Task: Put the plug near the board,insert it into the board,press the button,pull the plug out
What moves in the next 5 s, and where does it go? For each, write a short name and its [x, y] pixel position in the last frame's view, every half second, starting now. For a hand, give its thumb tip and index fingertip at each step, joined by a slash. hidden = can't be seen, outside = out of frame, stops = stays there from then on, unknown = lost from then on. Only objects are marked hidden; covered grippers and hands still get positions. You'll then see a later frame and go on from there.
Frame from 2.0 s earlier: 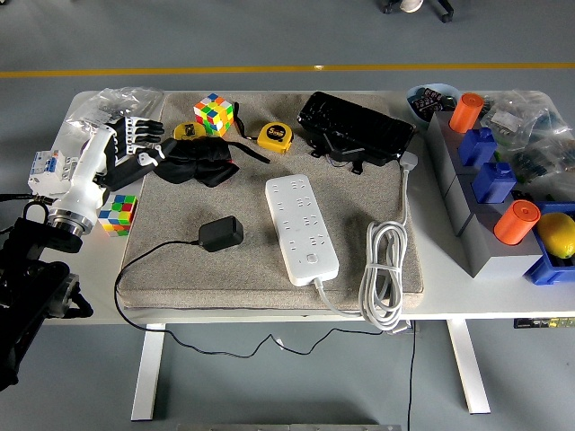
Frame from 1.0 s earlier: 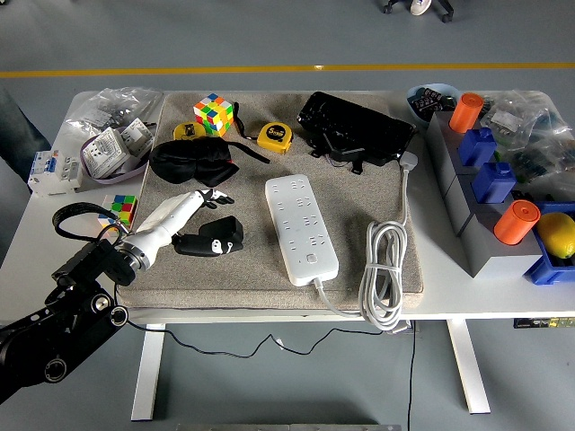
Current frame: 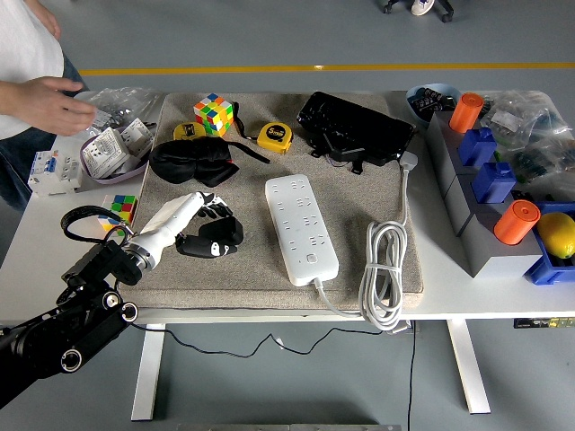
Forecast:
black power adapter plug: [221, 233] [221, 230] [225, 229] [237, 207] [259, 207] [270, 211] [276, 213] [274, 216] [268, 218] stops
black and white robot hand: [236, 249]/[232, 215] [234, 242]/[230, 213] [238, 241]/[235, 212] [251, 223]/[247, 190] [272, 223]/[269, 189] [285, 228]/[281, 194] [290, 230]/[287, 196] [288, 232]/[285, 199] [282, 233]/[279, 199] stops
human hand on the left: [82, 86]/[95, 110] [144, 106]/[166, 122] [153, 112]/[167, 124] [151, 110]/[167, 122] [151, 110]/[167, 121] [151, 110]/[167, 122] [157, 107]/[174, 118] [162, 105]/[180, 119] [198, 68]/[209, 83] [287, 149]/[304, 171] [288, 153]/[305, 175]
human hand on the right: [54, 32]/[58, 39] [69, 36]/[74, 43] [74, 32]/[78, 40] [76, 30]/[80, 37] [72, 27]/[75, 34] [70, 27]/[74, 34] [103, 10]/[107, 18] [141, 4]/[146, 7] outside outside outside

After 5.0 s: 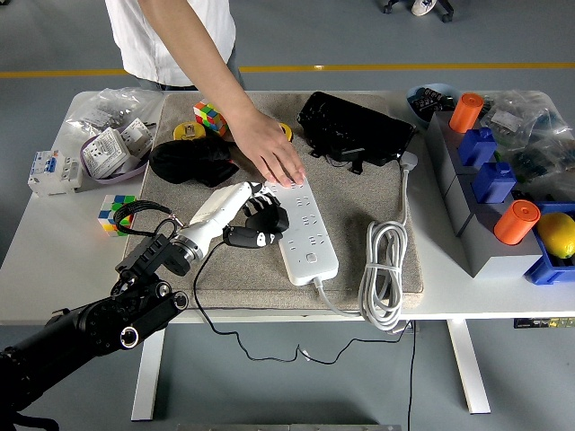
black power adapter plug: [267, 221] [266, 223] [266, 223] [266, 223] [266, 223] [266, 222] [271, 219] [281, 219] stops
black and white robot hand: [281, 235]/[279, 204] [278, 239]/[279, 197] [281, 236]/[277, 191] [277, 225]/[270, 179] [283, 236]/[276, 208] [282, 239]/[274, 213] [292, 239]/[282, 207] [303, 243]/[289, 205] [307, 248]/[293, 207] [310, 236]/[301, 197] [323, 235]/[314, 201]
human hand on the left: [288, 153]/[305, 175] [289, 154]/[306, 178] [290, 155]/[306, 179] [290, 157]/[306, 181] [290, 157]/[306, 180] [290, 157]/[305, 180] [291, 157]/[307, 180] [294, 158]/[309, 180] [293, 167]/[309, 189] stops

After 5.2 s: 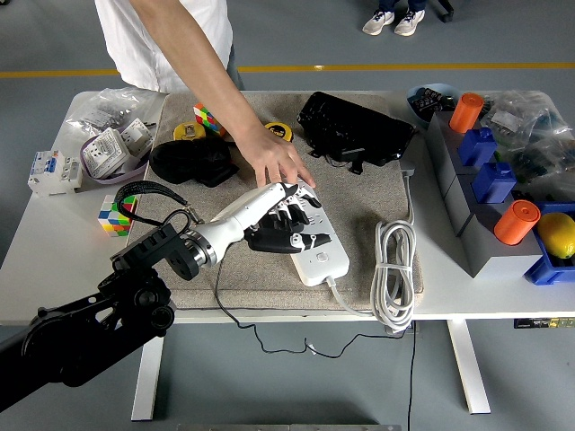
black and white robot hand: [330, 238]/[320, 206] [302, 269]/[314, 228] [300, 281]/[318, 242] [301, 286]/[318, 253] [299, 288]/[316, 257] [298, 290]/[318, 259] [309, 267]/[326, 233] [292, 217]/[297, 186] [266, 170]/[262, 144] [244, 157]/[245, 137] [246, 158]/[247, 138]
human hand on the left: [294, 165]/[314, 186] [294, 165]/[314, 186] [294, 165]/[314, 186] [294, 165]/[314, 186] [294, 165]/[314, 186] [294, 165]/[314, 186] [294, 165]/[314, 186] [293, 166]/[312, 186] [293, 166]/[308, 187] [291, 166]/[304, 187] [289, 165]/[301, 185]

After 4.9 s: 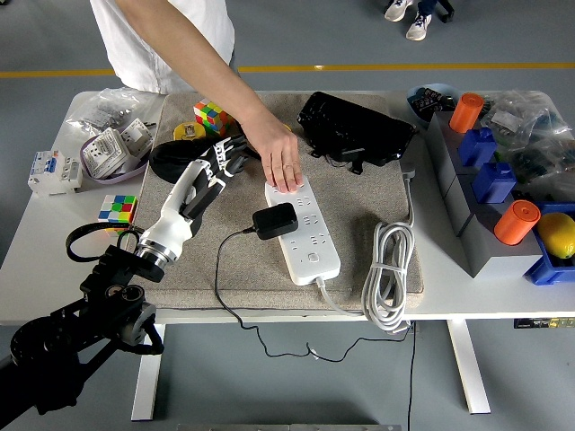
black and white robot hand: [246, 158]/[246, 138] [268, 168]/[268, 139] [301, 224]/[305, 182] [316, 279]/[328, 235] [307, 290]/[324, 254] [302, 294]/[320, 259] [298, 295]/[317, 260] [301, 272]/[313, 236] [300, 240]/[302, 201] [295, 232]/[287, 188] [298, 238]/[289, 198]
human hand on the left: [289, 165]/[301, 185] [289, 165]/[301, 185] [289, 165]/[301, 185] [289, 165]/[301, 185] [288, 164]/[301, 185] [285, 163]/[301, 184] [281, 161]/[300, 183] stops

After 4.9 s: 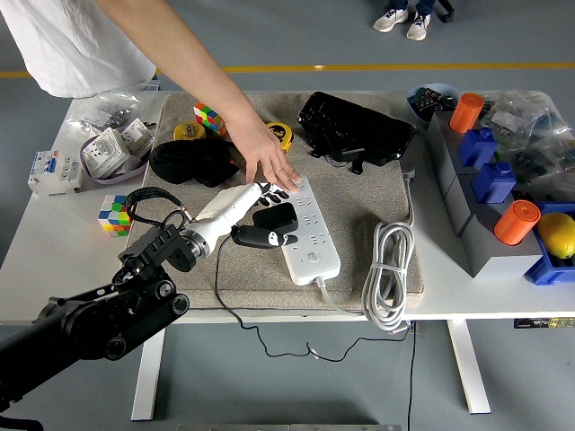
black power adapter plug: [275, 221] [275, 221] [275, 220] [273, 214] [258, 200] [226, 211] [221, 222] [220, 226] [220, 231] stops
black and white robot hand: [297, 239]/[288, 197] [299, 236]/[289, 201] [295, 233]/[289, 200] [291, 226]/[288, 193] [275, 211]/[270, 179] [243, 221]/[238, 190] [238, 231]/[234, 200] [237, 232]/[232, 199] [235, 232]/[229, 192] [222, 202]/[209, 164] [187, 155]/[167, 131]

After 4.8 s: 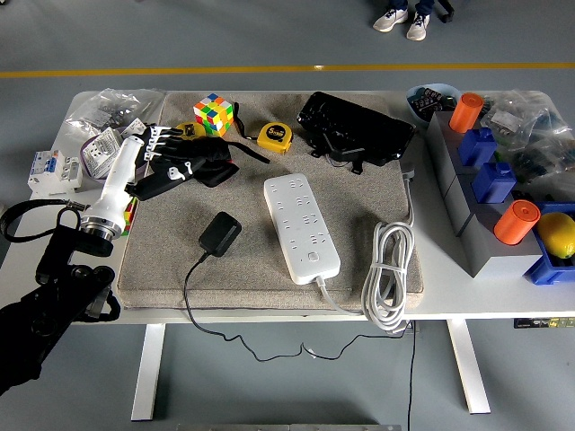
black and white robot hand: [204, 161]/[183, 132] [162, 147]/[143, 130] [135, 139]/[119, 129] [122, 135]/[106, 126] [99, 128]/[83, 121] [84, 128]/[69, 123] [78, 128]/[62, 123] [73, 129]/[57, 124] [70, 128]/[54, 124] [71, 129]/[56, 126] [73, 131]/[60, 129]

